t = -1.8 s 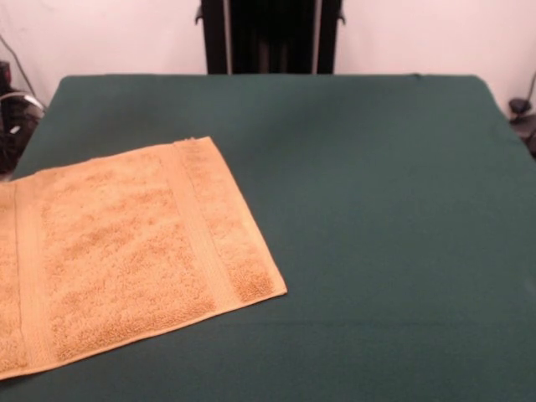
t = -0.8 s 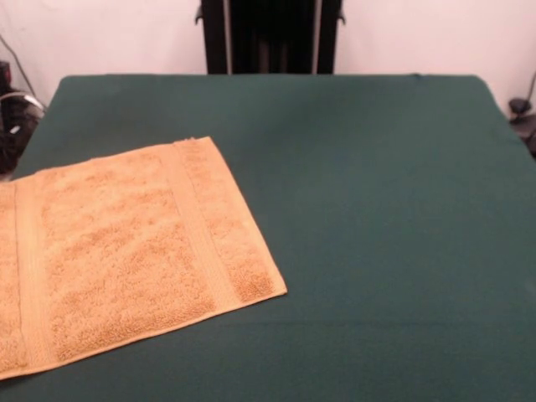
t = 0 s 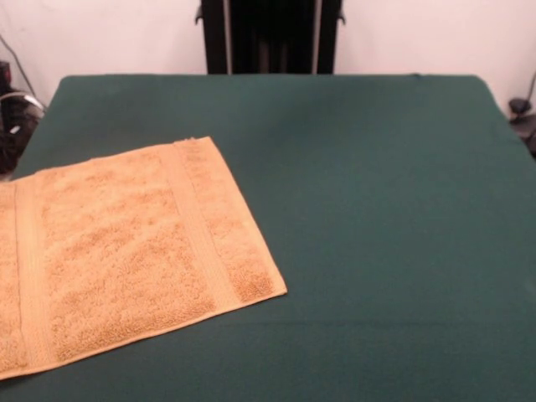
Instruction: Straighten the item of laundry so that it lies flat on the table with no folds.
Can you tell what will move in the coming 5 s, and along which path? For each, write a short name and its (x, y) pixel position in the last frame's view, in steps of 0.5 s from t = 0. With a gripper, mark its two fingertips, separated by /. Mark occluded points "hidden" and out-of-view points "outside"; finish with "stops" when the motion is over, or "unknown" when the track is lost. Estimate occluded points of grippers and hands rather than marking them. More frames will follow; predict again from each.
gripper: outside outside outside outside outside outside (32, 313)/outside (59, 319)/(16, 319) (77, 329)/(34, 330) (91, 330)/(49, 330) (86, 335)/(43, 335)

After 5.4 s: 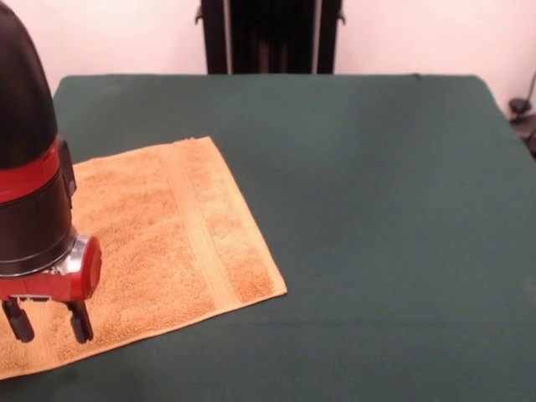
gripper: (80, 346)/(37, 345) (97, 346)/(57, 345) (104, 321)/(66, 320) (83, 285)/(47, 284) (69, 269)/(34, 267) (72, 260)/(39, 259) (82, 242)/(50, 241) (111, 225)/(79, 225) (130, 216)/(99, 216) stops

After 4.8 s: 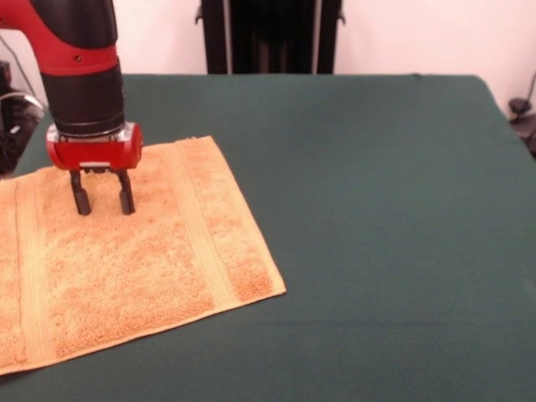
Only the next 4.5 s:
orange towel: (108, 249) (108, 249) (111, 248) (121, 246) (121, 246) (122, 246) (130, 246) (144, 245) (154, 243) (163, 237)
gripper: (127, 216)/(96, 216) (128, 216)/(96, 216) (136, 215)/(105, 215) (147, 214)/(116, 213) (148, 215)/(116, 213) (149, 214)/(118, 212) (157, 214)/(126, 210) (170, 213)/(140, 209) (181, 211)/(151, 206) (193, 203)/(164, 199)

